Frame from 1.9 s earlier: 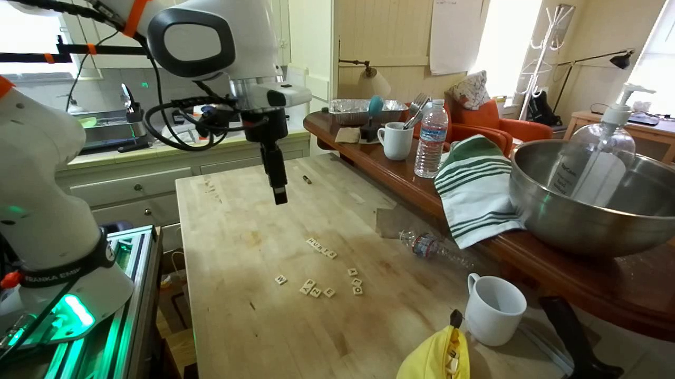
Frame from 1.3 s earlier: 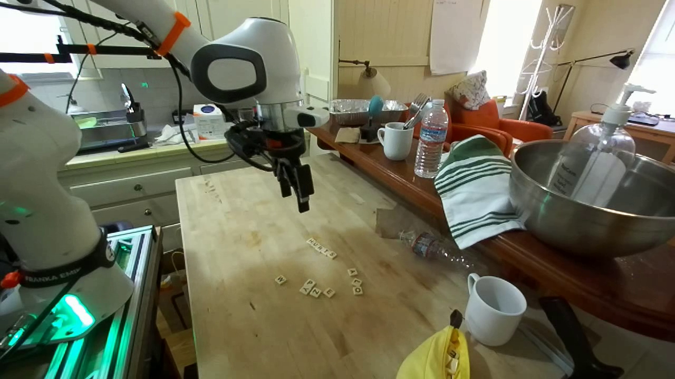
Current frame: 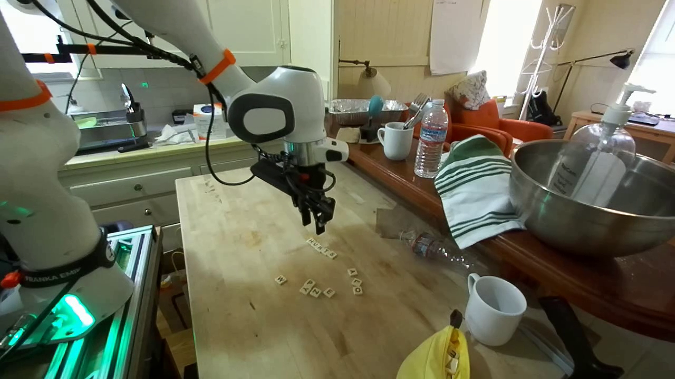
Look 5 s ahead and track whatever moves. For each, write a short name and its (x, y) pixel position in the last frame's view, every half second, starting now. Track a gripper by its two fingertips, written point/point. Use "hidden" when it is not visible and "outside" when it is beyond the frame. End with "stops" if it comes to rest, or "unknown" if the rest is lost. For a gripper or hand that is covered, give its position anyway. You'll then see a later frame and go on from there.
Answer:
gripper: (321, 233)/(307, 225) (315, 235)/(315, 235) (316, 239)/(316, 239) (320, 242)/(319, 242) (318, 244)/(318, 243) (321, 246)/(321, 246) (325, 249)/(325, 249) (325, 248)/(325, 248) (324, 241)/(323, 241) stops

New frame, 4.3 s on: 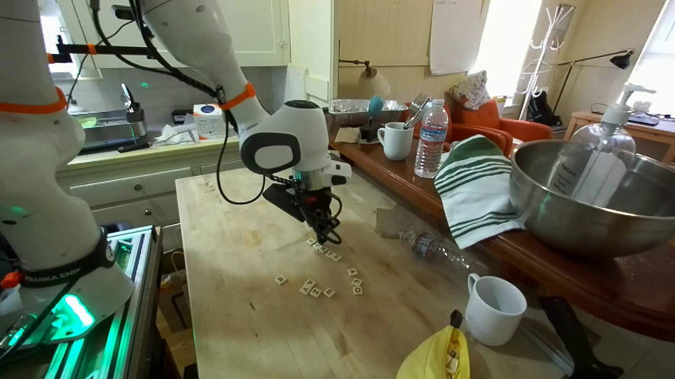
cream letter tile: (317, 247) (317, 247) (319, 249) (320, 252) (324, 255) (329, 258) stops
cream letter tile: (324, 251) (324, 251) (325, 252) (327, 254) (331, 257) (336, 260) stops
cream letter tile: (330, 254) (330, 254) (332, 255) (334, 256) (338, 259) (344, 262) stops
cream letter tile: (335, 257) (335, 257) (337, 258) (340, 259) (345, 262) (351, 264) stops
gripper: (323, 242)/(323, 242) (322, 243)/(321, 243) (322, 244)/(322, 244) (323, 248)/(323, 248) (328, 252)/(328, 252) (333, 256)/(333, 256) (337, 251)/(336, 251) (339, 239)/(339, 238) (328, 249)/(328, 249) (316, 261)/(316, 261) (316, 261)/(316, 261)

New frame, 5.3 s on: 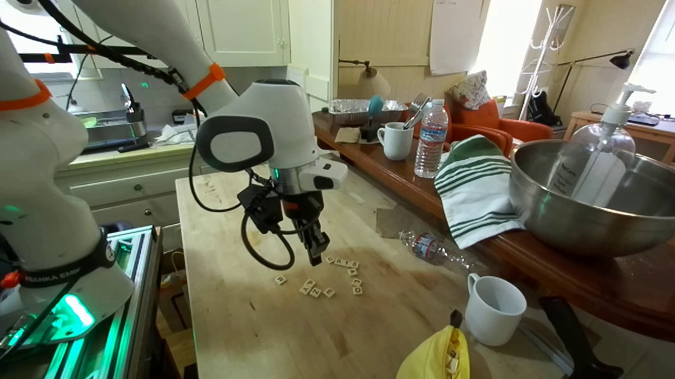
cream letter tile: (329, 293) (329, 293) (329, 293) (330, 293) (332, 291) (334, 289) (330, 282) (323, 274) (318, 266) (317, 259) (315, 253)
gripper: (316, 263)/(316, 263) (316, 275)/(316, 275) (322, 283)/(322, 283) (333, 289)/(333, 288) (340, 293)/(340, 292) (339, 288)/(339, 288) (334, 281)/(333, 281) (325, 274)/(325, 273) (322, 264)/(322, 264) (320, 257)/(320, 257) (319, 250)/(319, 250)

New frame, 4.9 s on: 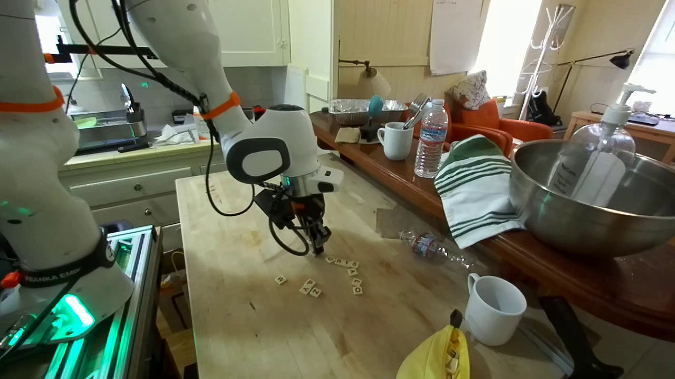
gripper: (319, 252)/(319, 252) (319, 247)/(319, 247) (320, 245)/(320, 245) (320, 243)/(320, 243) (321, 243)/(320, 243) (321, 245)/(321, 244) (322, 245)/(322, 244) (323, 244)/(323, 244) (337, 254)/(337, 254) (352, 262)/(351, 262) (356, 270)/(356, 270)

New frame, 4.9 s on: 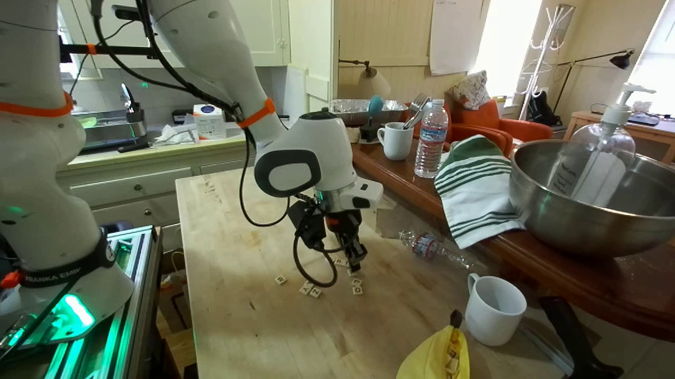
cream letter tile: (352, 272) (352, 272) (335, 273) (323, 270) (319, 262) (319, 255) (321, 252) stops
gripper: (356, 269)/(356, 269) (356, 271)/(356, 271) (339, 272)/(339, 272) (322, 268)/(322, 268) (321, 259)/(320, 259) (322, 252)/(321, 251) (325, 249)/(325, 249) stops

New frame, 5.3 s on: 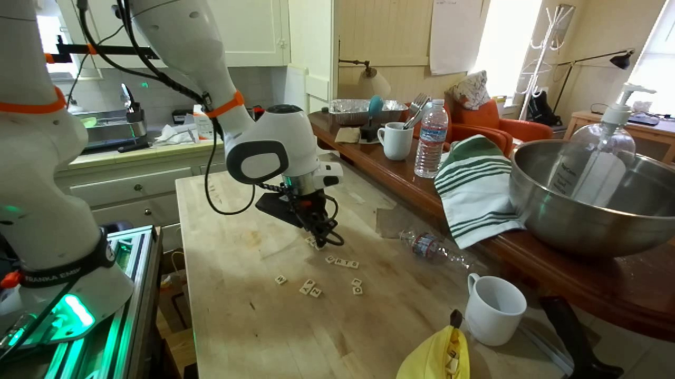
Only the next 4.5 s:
gripper: (322, 245)/(322, 244) (321, 245)/(321, 245) (320, 244)/(320, 243) (325, 238)/(325, 238) (330, 240)/(330, 240) (338, 246)/(338, 246) (347, 249)/(347, 248) (354, 261)/(353, 261) (359, 276)/(358, 276) (360, 282)/(360, 282)

